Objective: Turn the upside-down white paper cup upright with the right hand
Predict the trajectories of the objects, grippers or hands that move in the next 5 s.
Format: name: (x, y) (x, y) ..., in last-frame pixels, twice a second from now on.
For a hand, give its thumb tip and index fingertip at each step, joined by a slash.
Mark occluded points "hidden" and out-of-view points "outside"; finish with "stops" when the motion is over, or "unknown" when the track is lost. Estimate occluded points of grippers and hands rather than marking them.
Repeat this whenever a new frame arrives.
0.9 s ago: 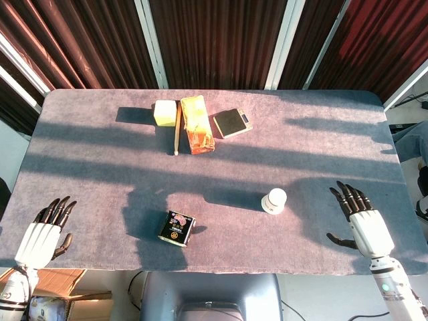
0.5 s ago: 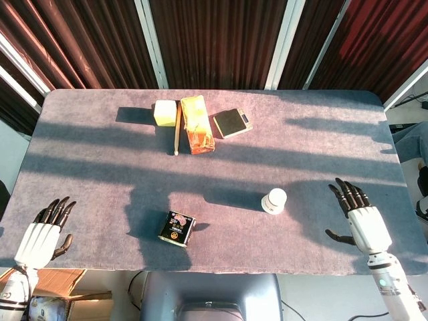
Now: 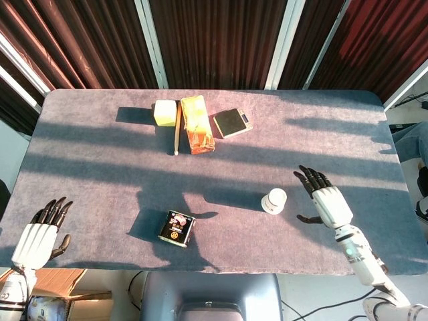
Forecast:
white paper cup: (274, 201) (274, 201) (274, 201) (272, 199) (263, 209) (266, 217) (274, 218) (276, 217) (275, 218) (267, 215) (263, 215)
right robot hand: (298, 216)/(294, 172) (280, 213)/(272, 177) (275, 210)/(270, 185) (273, 208)/(271, 187) (266, 217)/(265, 196) (268, 225)/(265, 204) (278, 226)/(268, 192) (281, 228)/(266, 195) (276, 228)/(266, 204) (267, 226)/(262, 205) (263, 227)/(255, 205)

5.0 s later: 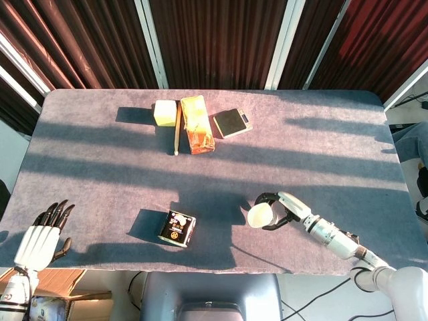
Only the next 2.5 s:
white paper cup: (263, 215) (261, 222) (265, 223) (271, 224) (279, 222) (279, 222)
right robot hand: (263, 227)/(255, 205) (263, 234)/(254, 210) (266, 236)/(259, 211) (272, 237)/(264, 210) (283, 238)/(267, 200) (293, 236)/(278, 194)

